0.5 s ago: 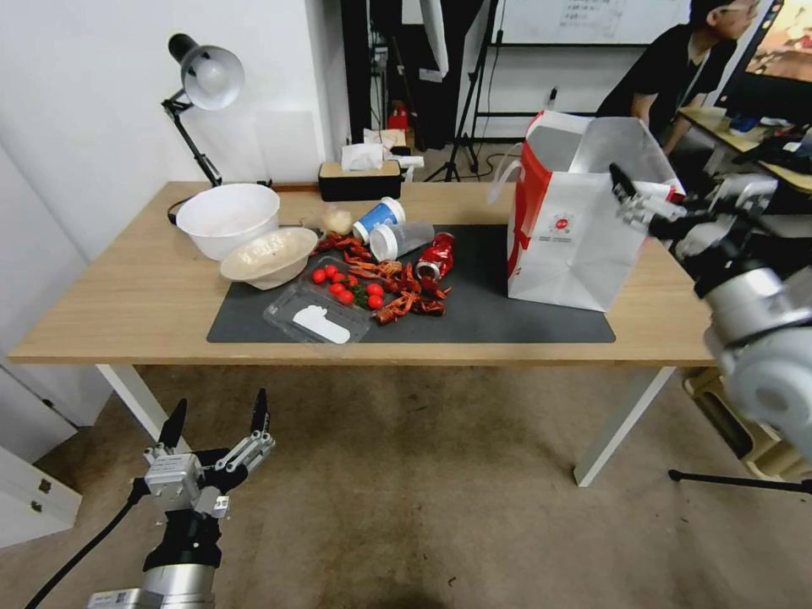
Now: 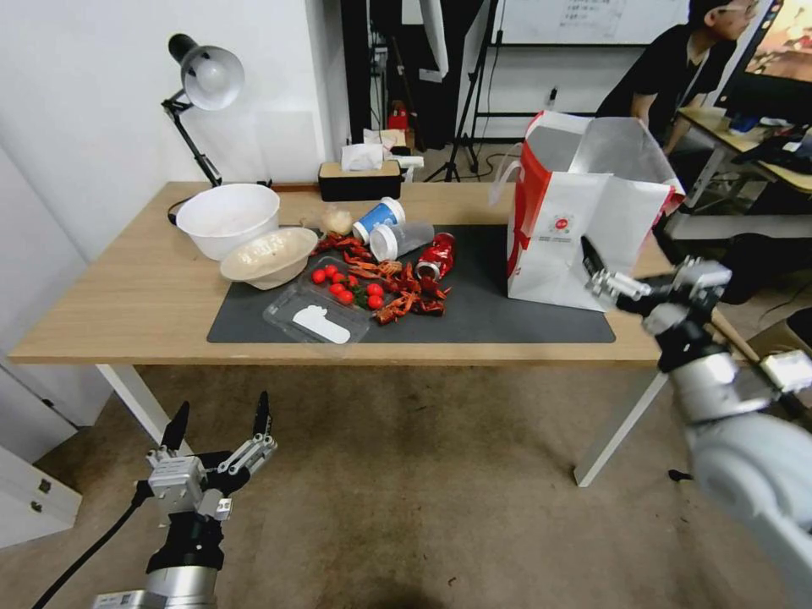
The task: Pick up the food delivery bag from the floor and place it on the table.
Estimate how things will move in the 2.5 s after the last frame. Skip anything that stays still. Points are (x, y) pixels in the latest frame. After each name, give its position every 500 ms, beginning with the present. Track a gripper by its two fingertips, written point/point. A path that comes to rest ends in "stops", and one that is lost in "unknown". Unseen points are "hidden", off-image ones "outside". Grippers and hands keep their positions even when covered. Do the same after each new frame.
robot's right gripper: (652, 233)/(584, 242) (615, 297)/(549, 303) (592, 327)/(527, 331) (584, 346)/(520, 349) (579, 363)/(517, 364) (578, 372)/(516, 372)

